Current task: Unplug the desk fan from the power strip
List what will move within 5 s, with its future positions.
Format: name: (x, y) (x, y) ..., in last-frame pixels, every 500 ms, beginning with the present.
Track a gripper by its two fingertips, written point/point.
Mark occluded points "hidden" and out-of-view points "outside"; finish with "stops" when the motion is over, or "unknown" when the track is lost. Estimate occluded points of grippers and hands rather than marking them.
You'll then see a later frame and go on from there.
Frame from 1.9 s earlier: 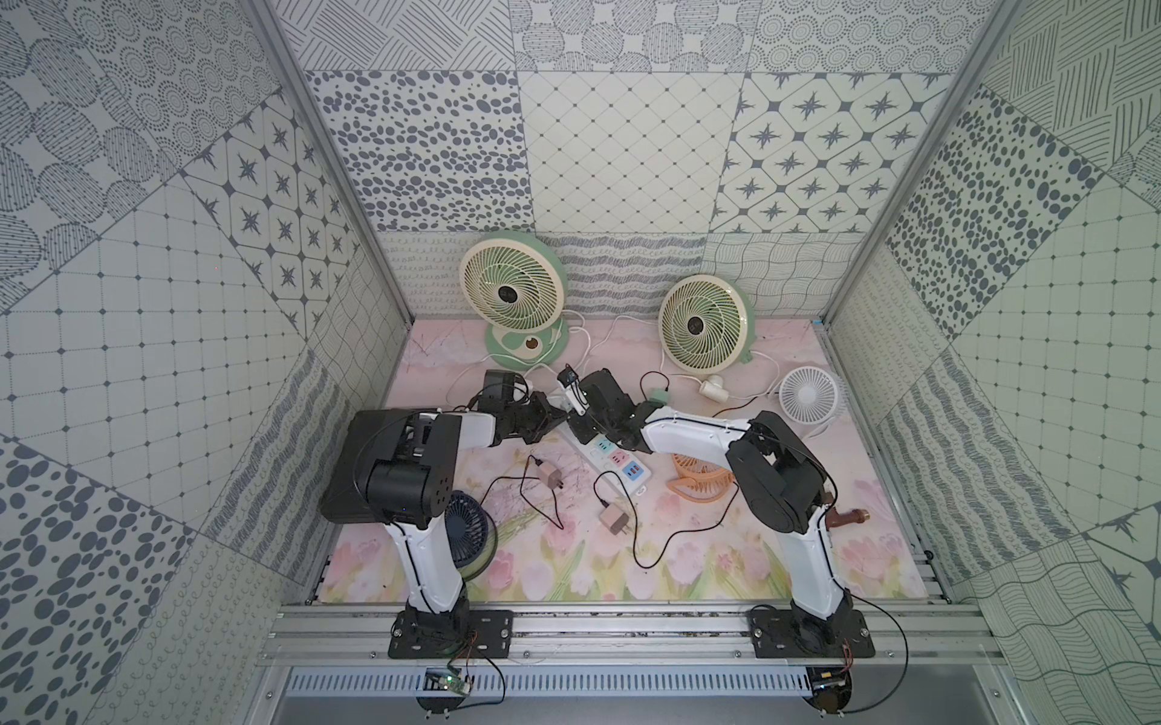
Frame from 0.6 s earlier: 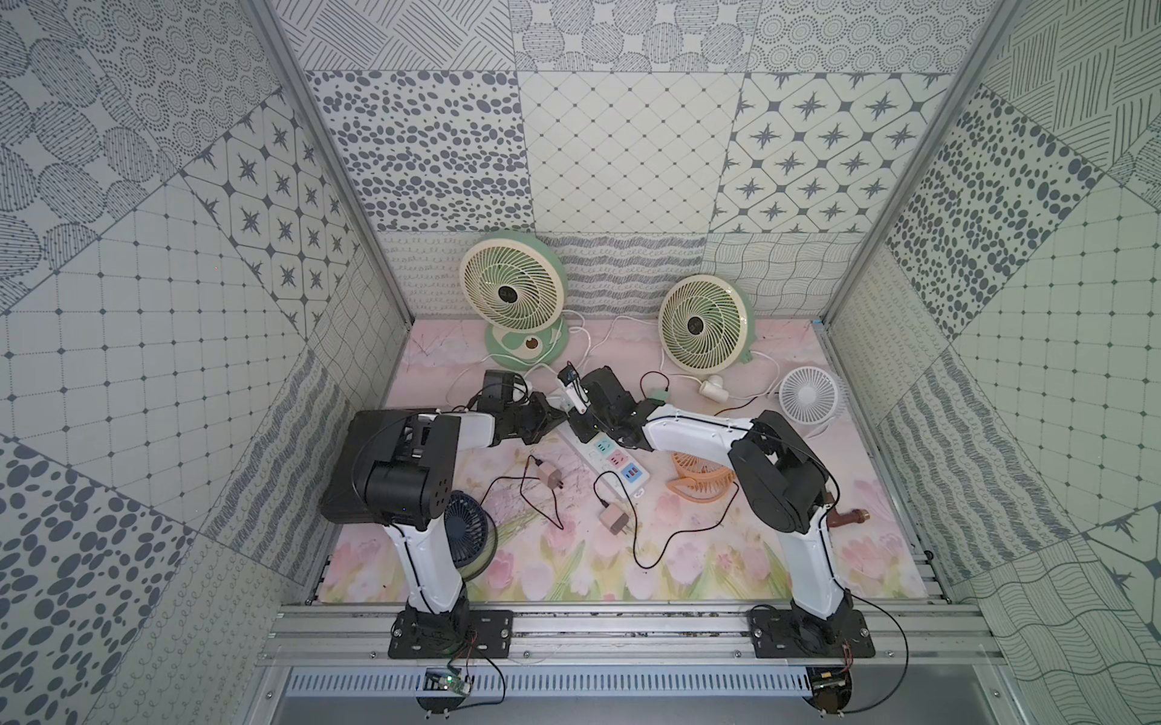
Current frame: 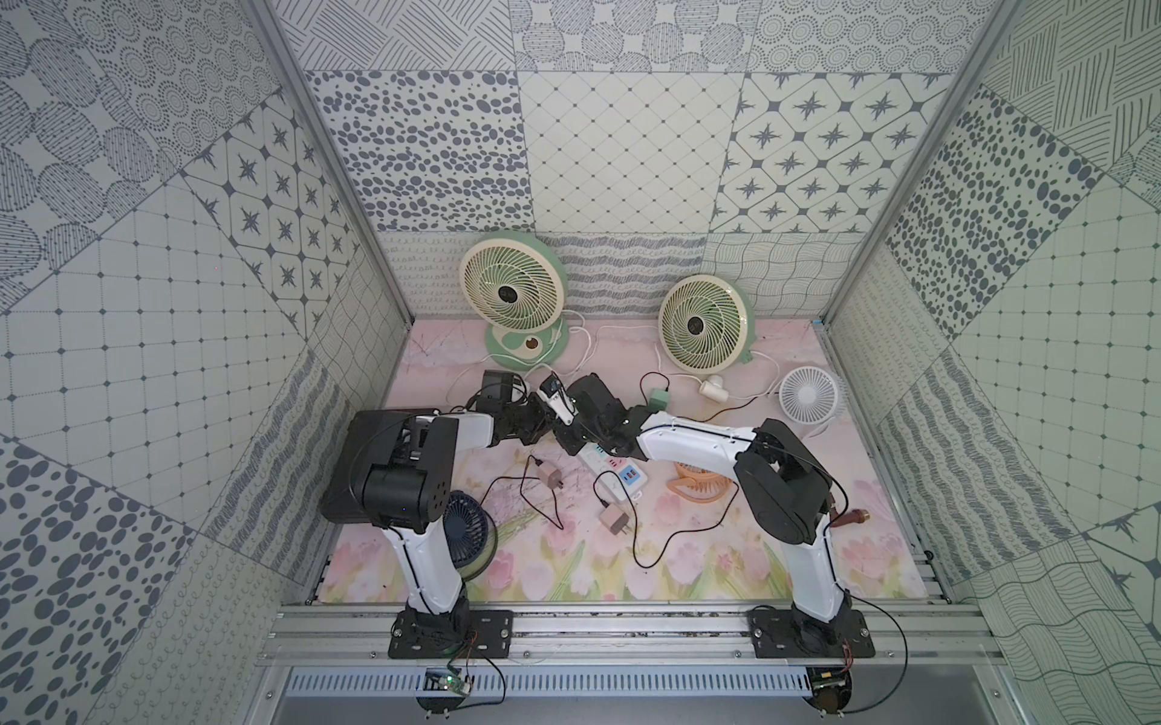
small white plug: hidden hidden (600, 386) (602, 405) (608, 415) (608, 416) (608, 417) hidden hidden hidden hidden
right gripper: (559, 433)/(566, 424) (568, 412)/(575, 403) (599, 379)/(604, 370) (600, 393)/(605, 383) (602, 394)/(608, 380) (592, 396)/(600, 384) (574, 401)/(583, 390) (558, 407)/(567, 397) stops

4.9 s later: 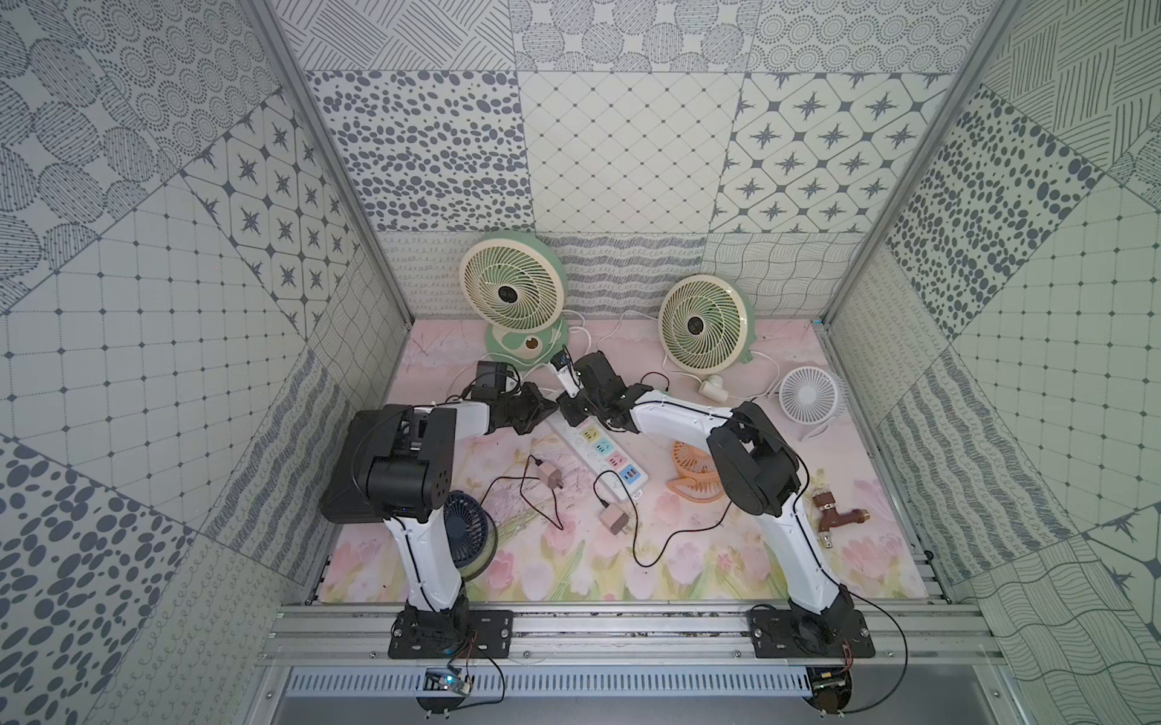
right gripper: (561, 411)/(568, 402) (561, 411)/(568, 402) (561, 411)/(568, 402) (561, 412)/(568, 403) (561, 413)/(569, 404) (561, 415)/(568, 406) (562, 415)/(569, 406) (562, 415)/(570, 406) (561, 416)/(569, 407) (564, 408)/(571, 399) (582, 385)/(588, 376)

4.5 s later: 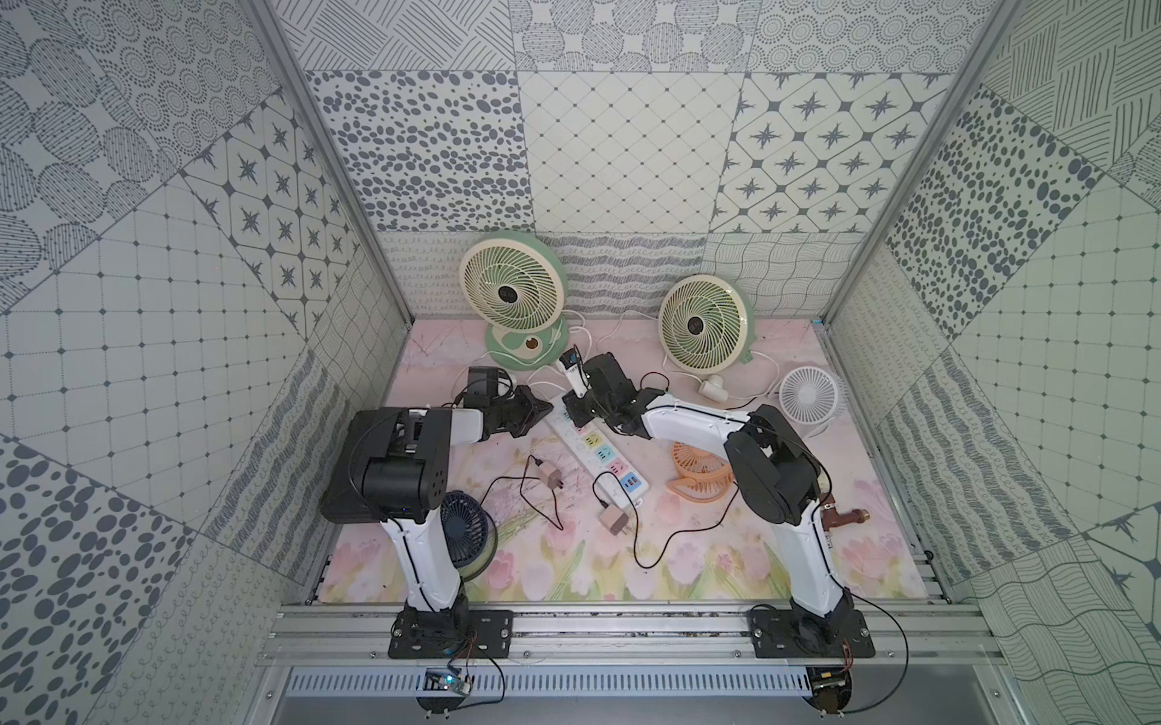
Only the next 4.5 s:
left gripper: (553, 408)/(548, 401) (548, 417)/(542, 410) (541, 422)/(536, 415) (531, 419)/(526, 410) (522, 422)/(517, 408) (521, 442)/(518, 423) (522, 458)/(521, 433) (525, 458)/(525, 431) (525, 450)/(525, 424) (524, 448)/(524, 422)
right gripper: (564, 408)/(571, 399) (582, 385)/(588, 376) (591, 377)/(597, 368) (586, 383)/(595, 373) (613, 389)/(622, 375) (686, 410)/(690, 389) (734, 426)/(737, 401) (741, 434)/(744, 408) stops

